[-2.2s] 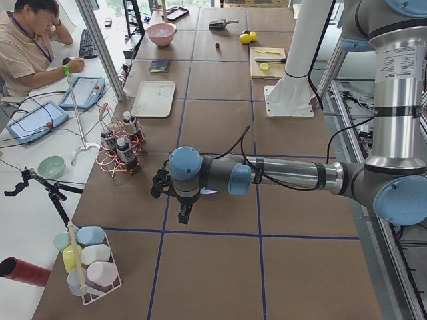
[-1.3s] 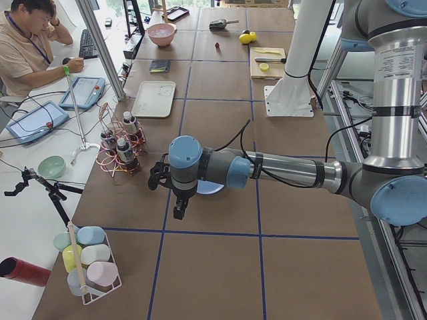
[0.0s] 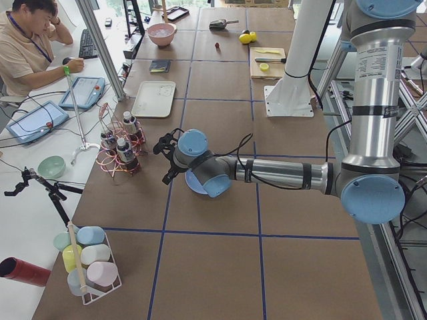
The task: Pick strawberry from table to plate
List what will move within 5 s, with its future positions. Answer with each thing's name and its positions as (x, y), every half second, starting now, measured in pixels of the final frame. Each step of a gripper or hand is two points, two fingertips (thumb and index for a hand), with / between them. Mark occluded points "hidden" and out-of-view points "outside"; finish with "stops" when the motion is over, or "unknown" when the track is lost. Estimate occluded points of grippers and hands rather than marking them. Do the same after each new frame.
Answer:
blue plate: (206, 179) (206, 179) (208, 169) (212, 153) (214, 135) (215, 117) (217, 98) stops
person's right hand: (79, 60)/(84, 62) (79, 60)/(84, 62) (80, 60)/(84, 62) (80, 61)/(85, 63) (80, 61)/(85, 63) (80, 61)/(85, 63) (80, 61)/(85, 63) (62, 45)/(63, 44) (40, 25)/(36, 21) (25, 13)/(21, 7) (25, 11)/(22, 6)
person's left hand: (52, 20)/(53, 13) (52, 20)/(53, 13) (52, 20)/(53, 13) (52, 20)/(53, 13) (52, 20)/(53, 13) (52, 20)/(53, 13) (52, 20)/(53, 13) (51, 19)/(52, 12) (50, 19)/(51, 10) (48, 17)/(49, 7) (47, 16)/(48, 5)
robot's left gripper: (173, 184)/(185, 168) (188, 197)/(192, 185) (196, 196)/(199, 187) (200, 181)/(200, 180) (195, 136)/(196, 136) (202, 107)/(202, 106) (211, 106)/(211, 106) (212, 108)/(212, 108) (211, 111)/(212, 105) (197, 115)/(203, 103) (160, 141)/(173, 129)

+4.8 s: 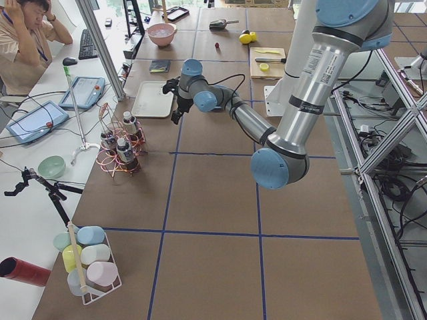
small red strawberry: (217, 45) (217, 45) (217, 45) (217, 45) (217, 45) (217, 45) (217, 46) (214, 56) (211, 66) (209, 75) (211, 83)
person's right hand: (18, 7)/(13, 0) (34, 17)/(33, 13) (50, 27)/(53, 25) (52, 28)/(55, 26) (36, 19)/(34, 15) (25, 14)/(20, 7) (30, 20)/(27, 16) (48, 34)/(48, 32) (66, 48)/(68, 49) (79, 59)/(83, 61) (79, 59)/(83, 61)
robot's left gripper: (177, 124)/(187, 113) (144, 177)/(159, 163) (167, 227)/(178, 205) (173, 228)/(184, 205) stops
robot's right gripper: (209, 10)/(206, 5) (210, 14)/(206, 10) (212, 21)/(209, 17) (217, 36)/(214, 30) (217, 45)/(214, 39) (216, 49)/(213, 43) (216, 49)/(215, 47) (212, 51)/(211, 49) (208, 63)/(207, 61) (208, 86)/(208, 83) (211, 101)/(211, 98)

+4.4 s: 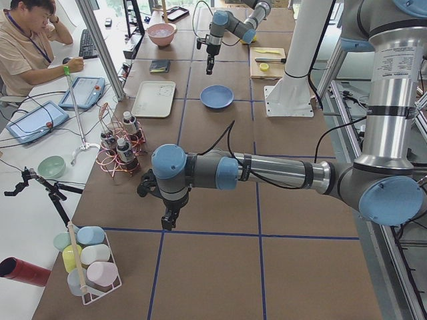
small red strawberry: (209, 73) (211, 80) (212, 88) (214, 96) stops
robot's right gripper: (208, 79)/(207, 76) (210, 99)/(210, 96) (212, 102)/(212, 98) (212, 100)/(213, 97) (214, 100)/(214, 97) (215, 100)/(215, 97) (214, 99)/(214, 90) (199, 70)/(199, 62) (191, 32)/(187, 25) (206, 8)/(203, 0) (216, 6)/outside

